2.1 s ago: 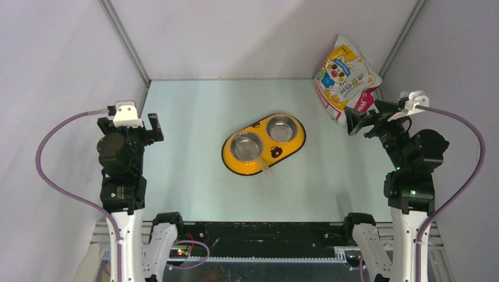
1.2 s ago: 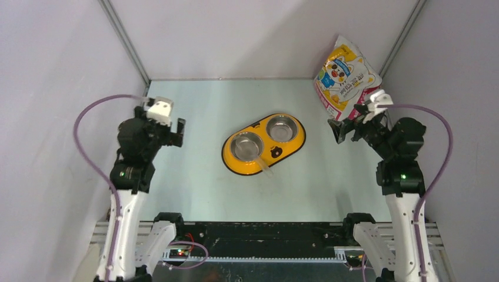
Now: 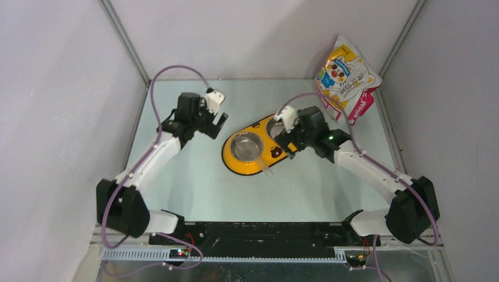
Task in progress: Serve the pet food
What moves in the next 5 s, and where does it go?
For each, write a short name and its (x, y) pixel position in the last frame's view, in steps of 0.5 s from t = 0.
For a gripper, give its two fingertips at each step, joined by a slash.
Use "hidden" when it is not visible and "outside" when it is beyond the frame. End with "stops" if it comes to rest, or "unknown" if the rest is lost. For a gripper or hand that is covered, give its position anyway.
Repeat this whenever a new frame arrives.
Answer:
yellow double pet bowl: (264, 144) (264, 144) (263, 144) (257, 137) (247, 126) (238, 117) (238, 117) (238, 116) (237, 110) (236, 106) (235, 104)
clear plastic scoop: (254, 154) (254, 154) (254, 154) (245, 146) (232, 132) (221, 119) (221, 119) (221, 118) (221, 113) (220, 109) (220, 107)
robot's left gripper: (202, 115)/(220, 128) (226, 122)/(239, 135) (224, 123)/(237, 135) (219, 120)/(231, 131) (204, 101)/(217, 110) (190, 99)/(207, 109) (230, 104)/(242, 122) (229, 111)/(237, 128) (229, 104)/(237, 121) (223, 99)/(232, 116) (220, 93)/(233, 109)
robot's right gripper: (284, 148)/(298, 130) (314, 128)/(335, 115) (313, 131)/(333, 117) (312, 132)/(332, 118) (312, 132)/(332, 118) (312, 132)/(332, 118) (312, 131)/(332, 117) (312, 132)/(331, 118) (312, 132)/(331, 118) (311, 132)/(331, 118) (333, 114)/(358, 104)

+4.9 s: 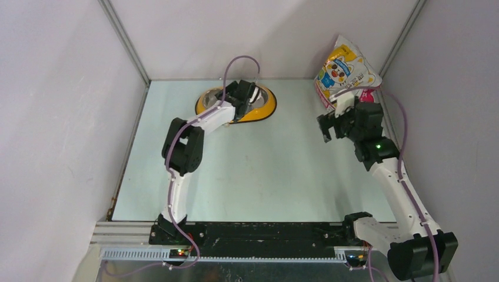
colorful pet food bag: (345, 82) (345, 82) (345, 82) (345, 82) (346, 82) (347, 81) (347, 81) (347, 81) (346, 81) (342, 83) (333, 84)
robot's left gripper: (218, 96)/(230, 112) (194, 93)/(214, 108) (215, 97)/(233, 109) (272, 90)/(288, 97) (292, 90)/(304, 92) (298, 85)/(309, 86) (301, 87)/(311, 87) (309, 86)/(318, 87) (314, 94)/(322, 95) (314, 97)/(323, 97) (316, 102)/(326, 101)
robot's right gripper: (321, 126)/(343, 114) (375, 101)/(402, 103) (376, 115)/(397, 122) (374, 115)/(385, 130) (373, 103)/(381, 119) (376, 102)/(380, 118) (386, 93)/(390, 107) (370, 74)/(373, 84) (358, 70)/(361, 79) (350, 73)/(354, 82) (340, 76)/(343, 83)

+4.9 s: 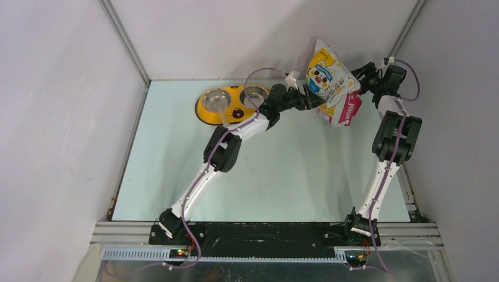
colorful pet food bag: (333, 84) (330, 86) (327, 87) (324, 89) (329, 85) (328, 84) (326, 86) (319, 93) (311, 101) (305, 107) (301, 111)
robot's left gripper: (316, 101)/(326, 101) (316, 103)/(326, 103) (315, 106)/(324, 105) (315, 107)/(325, 108) (320, 102)/(330, 104) (318, 98)/(327, 102) (305, 104)/(316, 108) (299, 100)/(312, 106) (293, 108)/(308, 113) (285, 109)/(300, 112) (281, 112)/(298, 115)
robot's right gripper: (341, 75)/(345, 83) (336, 79)/(340, 84) (330, 83)/(336, 86) (330, 82)/(336, 85) (332, 76)/(336, 84) (332, 73)/(335, 83) (324, 77)/(330, 84) (314, 85)/(320, 88) (305, 94)/(310, 93) (301, 100)/(304, 98) (299, 106)/(301, 103)

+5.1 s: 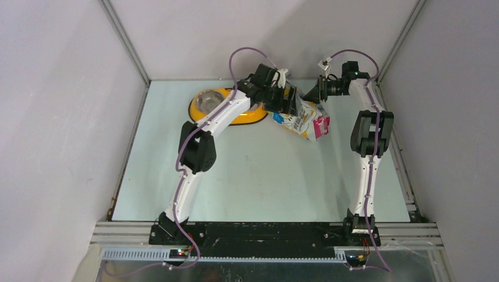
colorful pet food bag: (300, 111) (302, 107) (302, 105) (302, 102) (302, 102) (302, 105) (298, 119) (294, 134) (284, 148) (273, 156) (271, 155)
robot's left gripper: (281, 112)/(298, 115) (293, 96)/(309, 101) (291, 102)/(304, 107) (277, 124)/(288, 129) (283, 123)/(297, 128) (285, 122)/(300, 126) (290, 132)/(306, 136) (288, 147)/(305, 153) (274, 162)/(287, 170) (263, 136)/(271, 147) (231, 98)/(243, 111)
robot's right gripper: (299, 105)/(301, 103) (303, 93)/(307, 99) (303, 92)/(306, 100) (304, 92)/(306, 100) (304, 93)/(306, 100) (305, 99)/(307, 102) (308, 110)/(312, 110) (305, 122)/(307, 121) (275, 139)/(274, 141) (282, 138)/(285, 144) (298, 121)/(307, 123)

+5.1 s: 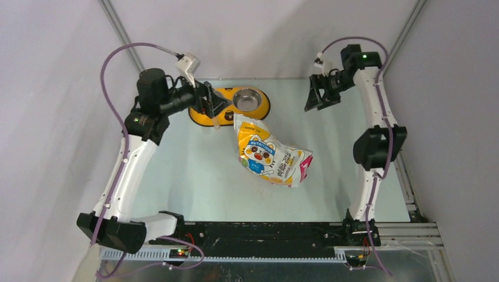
robot's left gripper: (215, 91)/(231, 102) (205, 114)/(223, 123) (207, 98)/(225, 109) (216, 93)/(230, 105) (217, 110)/(232, 120) (222, 110)/(236, 122) stops
robot's right gripper: (305, 111)/(316, 110) (301, 120)/(315, 101) (301, 118)/(314, 98) (266, 108)/(278, 91) (252, 125)/(265, 109) (263, 119)/(277, 105) (269, 118)/(282, 105) (262, 125)/(274, 111) (265, 122)/(278, 109) (265, 123)/(277, 110) (263, 126)/(275, 113)

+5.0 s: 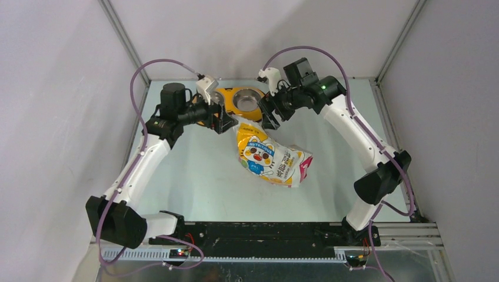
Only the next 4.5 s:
robot's left gripper: (224, 110)/(238, 121) (231, 107)/(245, 119) (243, 113)/(255, 126) (247, 111)/(259, 124) (250, 106)/(263, 117) (240, 103)/(257, 113) (230, 110)/(248, 118) (234, 117)/(251, 124) stops

